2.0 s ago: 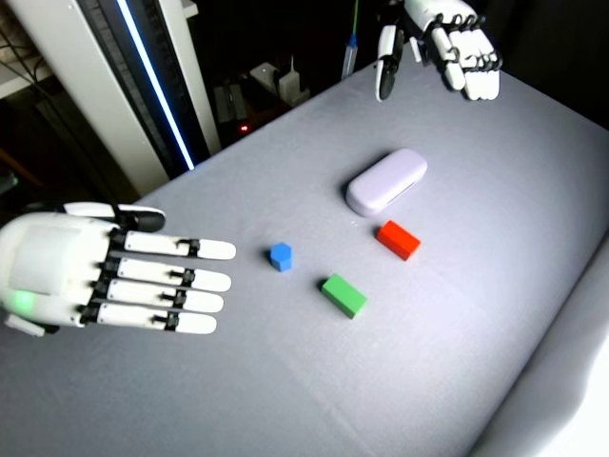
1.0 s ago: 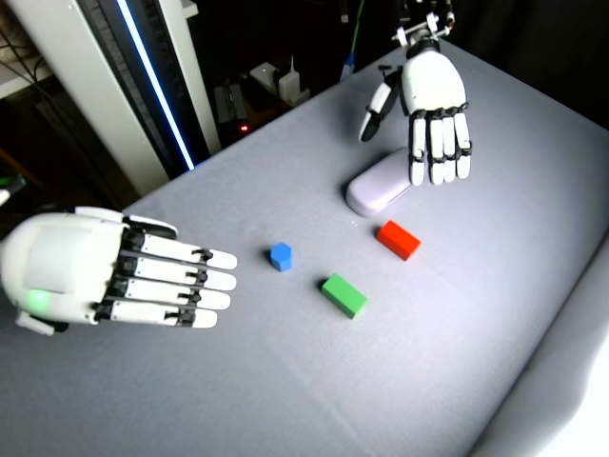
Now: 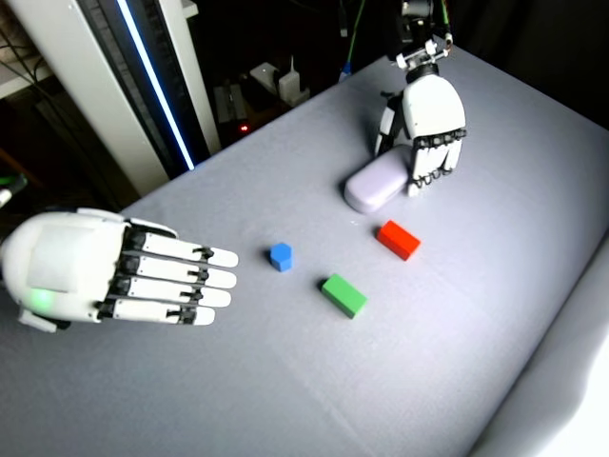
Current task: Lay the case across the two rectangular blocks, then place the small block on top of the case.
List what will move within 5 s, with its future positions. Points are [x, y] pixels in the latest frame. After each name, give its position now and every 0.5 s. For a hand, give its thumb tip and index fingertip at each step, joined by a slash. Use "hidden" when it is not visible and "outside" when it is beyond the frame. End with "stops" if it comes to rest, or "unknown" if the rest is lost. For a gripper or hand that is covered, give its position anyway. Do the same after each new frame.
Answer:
lavender glasses case: [383, 178] [388, 177] [371, 213] [366, 240] [366, 248] [368, 253] [370, 256] stops
left robot hand: [175, 237]/[235, 260] [175, 238]/[235, 260] [176, 238]/[235, 262] [177, 238]/[235, 264] [179, 240]/[237, 264] [179, 238]/[237, 263] [179, 237]/[237, 263] [178, 236]/[236, 263] [181, 233]/[240, 257] [209, 229]/[267, 240] [249, 233]/[299, 235]
right robot hand: [380, 159]/[412, 193] [388, 154]/[428, 191] [376, 187]/[417, 231] [369, 211]/[408, 259] [367, 219]/[405, 267] [370, 223]/[407, 272] [372, 224]/[409, 274] [366, 217]/[413, 269] [361, 170]/[421, 199] [367, 125]/[441, 127] [374, 106]/[445, 97]

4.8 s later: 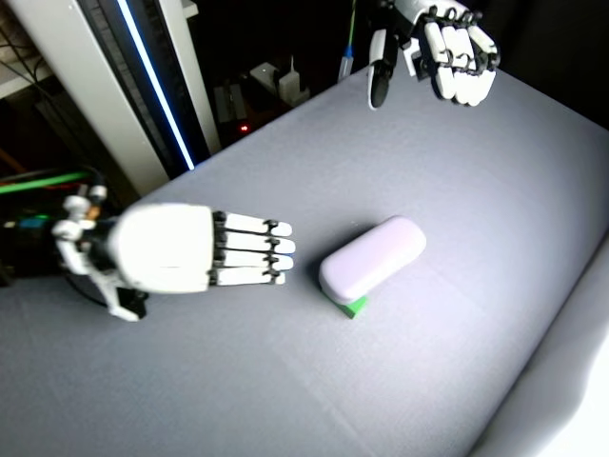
left robot hand: [233, 228]/[289, 229] [265, 238]/[309, 240] [269, 245]/[304, 248] [272, 247]/[298, 251] [272, 248]/[294, 252] [272, 249]/[292, 253] [270, 248]/[289, 252] [288, 222]/[313, 223] [316, 230]/[339, 231] [343, 238]/[366, 240] [360, 242]/[382, 244]
right robot hand: [375, 106]/[447, 96] [373, 106]/[442, 97] [371, 106]/[440, 101] [371, 107]/[439, 103] [370, 108]/[437, 105] [370, 108]/[438, 106] [368, 109]/[437, 109] [368, 109]/[434, 113] [368, 111]/[432, 116] stops

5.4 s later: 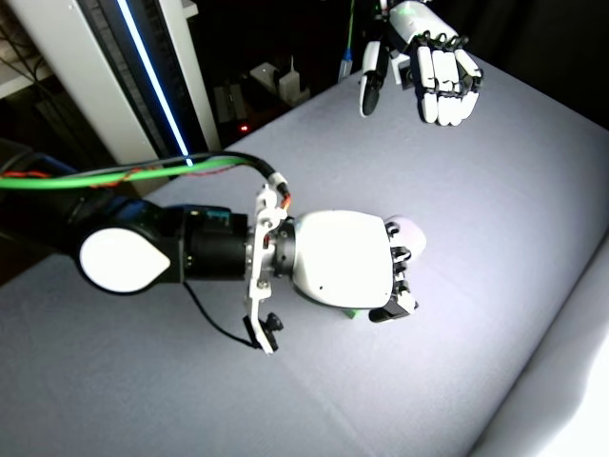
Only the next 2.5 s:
left robot hand: [362, 242]/[383, 244] [362, 239]/[383, 241] [362, 239]/[383, 241] [362, 239]/[384, 241] [359, 235]/[396, 234] [364, 215]/[437, 207]

